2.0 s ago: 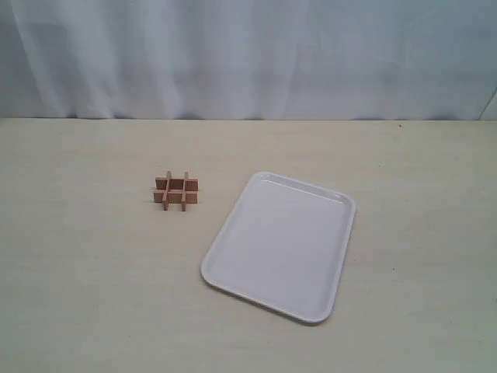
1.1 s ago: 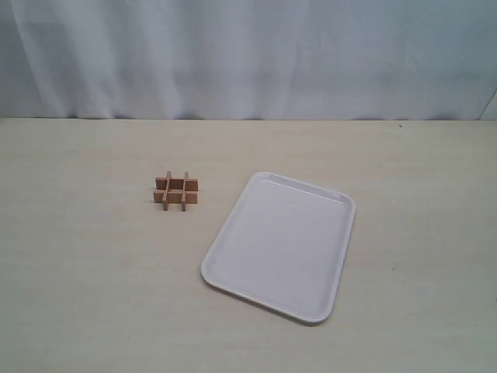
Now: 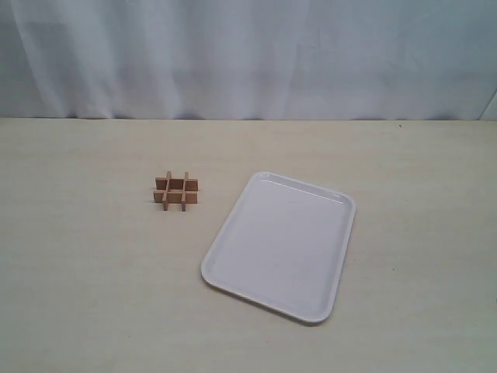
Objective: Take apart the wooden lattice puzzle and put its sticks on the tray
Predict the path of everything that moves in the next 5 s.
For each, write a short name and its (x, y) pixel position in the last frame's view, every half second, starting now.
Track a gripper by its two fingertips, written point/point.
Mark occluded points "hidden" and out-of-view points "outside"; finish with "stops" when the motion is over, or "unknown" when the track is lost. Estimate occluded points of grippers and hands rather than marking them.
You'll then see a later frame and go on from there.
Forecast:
black robot gripper: outside (67, 103)/(64, 73) (130, 165)/(137, 155) (162, 211)/(169, 203) (175, 198)/(182, 191) (191, 206)/(196, 198) (189, 209)/(194, 200) (191, 211)/(196, 201) (194, 215)/(199, 206) (195, 219)/(200, 209) (195, 221)/(201, 212)

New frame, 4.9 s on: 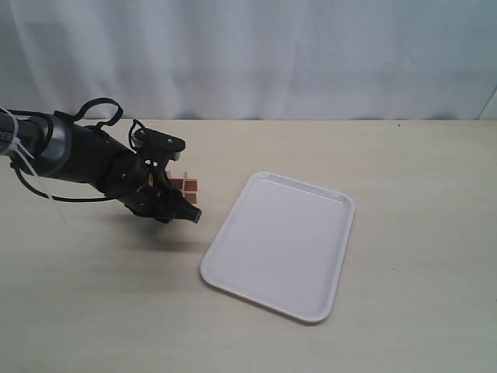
notched wooden stick: (167, 190) (172, 185) (177, 179) (196, 164) (278, 190) (299, 206) stops
notched wooden stick: (185, 191) (190, 192) (195, 194) (195, 194) (195, 194) (195, 194) (195, 194) (195, 194) (195, 194) (195, 194) hidden
notched wooden stick: (177, 184) (184, 185) (191, 185) (191, 185) (191, 185) (191, 185) (191, 185) (191, 185) (191, 185) (191, 185) hidden
black robot gripper: (196, 221)/(201, 212) (194, 219)/(200, 210) (193, 216)/(198, 207) (205, 204)/(212, 196) (267, 232)/(277, 224) (288, 243)/(297, 236) (292, 239)/(301, 232) (295, 234)/(304, 227) (258, 201)/(267, 193) (200, 193)/(211, 184) (189, 214)/(206, 204)

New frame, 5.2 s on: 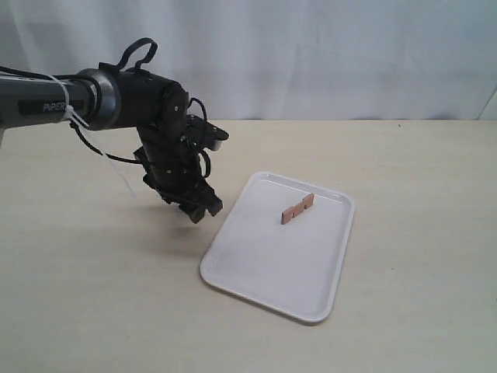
notched wooden stick: hidden (195, 194) hidden (207, 194) (207, 193) (206, 182) (221, 174) (268, 195) (315, 227) (311, 240) (310, 244)
notched wooden stick: hidden (191, 185) hidden (202, 186) (202, 186) (202, 186) (202, 186) (202, 186) (202, 186) hidden (202, 186)
notched wooden stick: hidden hidden hidden (190, 198) (190, 198) (190, 198) (186, 203) (183, 207) stops
black robot gripper: (196, 221)/(217, 212) (196, 225)/(217, 216) (214, 217)/(225, 209) (220, 214)/(227, 205) (221, 213)/(228, 205) (219, 204)/(226, 195) (234, 200)/(242, 191) (277, 231)/(286, 222) (320, 272)/(331, 262) (317, 281)/(328, 272) (313, 256)/(325, 247)

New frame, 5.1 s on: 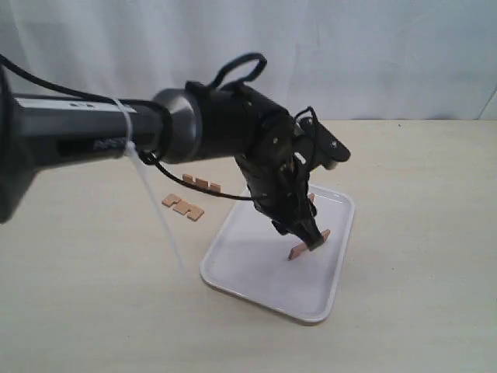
black robot gripper: (311, 249)/(324, 240) (267, 227)/(279, 220) (222, 205)/(234, 199) (196, 200)/(209, 194) (201, 203)/(212, 198) (202, 190)/(213, 185) (198, 195)/(209, 190) (200, 198)/(210, 192) (205, 195)/(216, 190) (207, 199)/(217, 191) (208, 200)/(217, 192)

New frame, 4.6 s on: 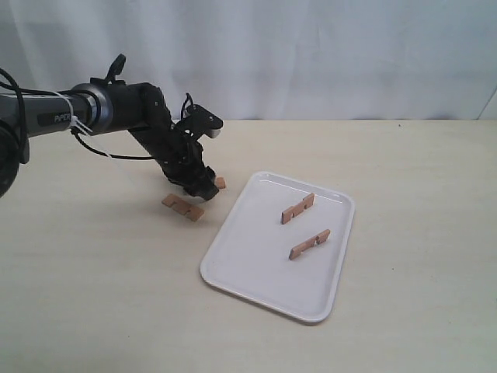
notched wooden stick: (205, 186) (205, 190) (231, 190) (256, 189) (266, 195) (266, 205) (266, 214) stops
notched wooden stick: (183, 207) (183, 207) (183, 207) (183, 207) (183, 207) (183, 207) (183, 207) (183, 207) (183, 207) (183, 209) (184, 218)
black robot gripper: (207, 200)/(217, 191) (208, 200)/(217, 193) (236, 198)/(244, 190) (264, 196)/(272, 188) (249, 193)/(257, 185) (205, 189)/(213, 181) (170, 189)/(179, 182) (171, 207)/(179, 202) (171, 226)/(179, 222) (165, 236)/(174, 233) (165, 245)/(175, 243)

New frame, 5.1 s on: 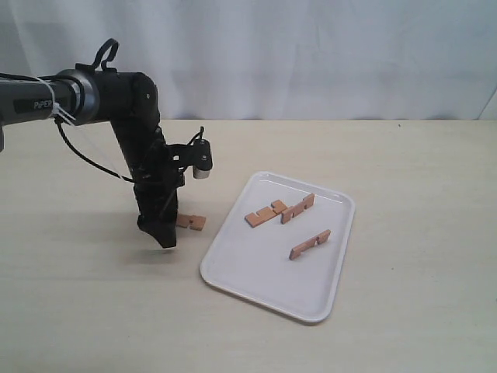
notched wooden stick: (184, 221) (187, 208) (187, 209) (192, 208) (212, 201) (257, 241) (259, 242) (256, 247) stops
black robot gripper: (165, 247)/(175, 245) (169, 236)/(178, 233) (176, 222)/(187, 218) (171, 221)/(184, 218) (190, 214)/(204, 211) (238, 256)/(251, 252) (251, 253)/(263, 248) (237, 217)/(252, 210) (159, 159)/(183, 146) outside outside

